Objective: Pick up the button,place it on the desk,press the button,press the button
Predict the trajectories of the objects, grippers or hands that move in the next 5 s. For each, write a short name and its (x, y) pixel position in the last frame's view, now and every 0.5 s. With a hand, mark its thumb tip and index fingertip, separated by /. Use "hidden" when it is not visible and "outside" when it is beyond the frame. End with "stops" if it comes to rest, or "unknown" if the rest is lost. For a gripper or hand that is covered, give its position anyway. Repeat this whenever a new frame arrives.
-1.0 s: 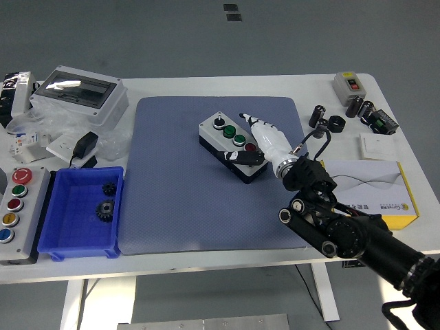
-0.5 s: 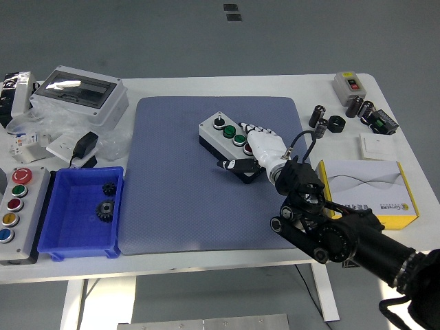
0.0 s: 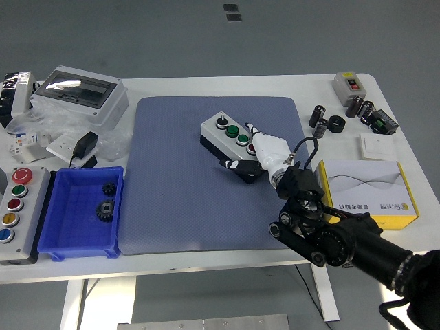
grey four-button control box: (234, 147) (232, 149) (228, 148) (224, 167) (223, 184) (219, 192) (222, 191) (223, 189) (226, 188) stops
white and black robot hand: (220, 162)/(246, 124) (225, 164)/(247, 128) (222, 163)/(241, 126) (224, 188)/(232, 142) (224, 202)/(228, 160) (225, 206)/(223, 168) (230, 204)/(226, 166) (236, 201)/(228, 163) (243, 199)/(232, 154) (260, 164)/(252, 115) (279, 172)/(267, 137)

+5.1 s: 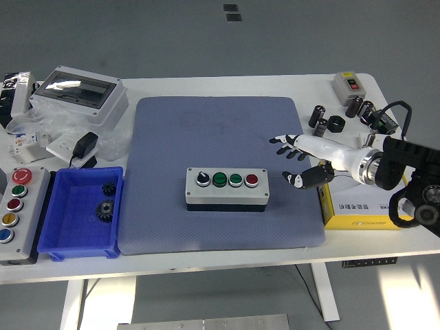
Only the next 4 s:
white and black robot hand: (283, 173)/(269, 141) (273, 195)/(255, 172) (264, 194)/(251, 175) (266, 192)/(253, 175) (261, 172)/(247, 155) (265, 137)/(253, 118) (310, 101)/(313, 79) (327, 101)/(342, 81) (325, 100)/(338, 82)

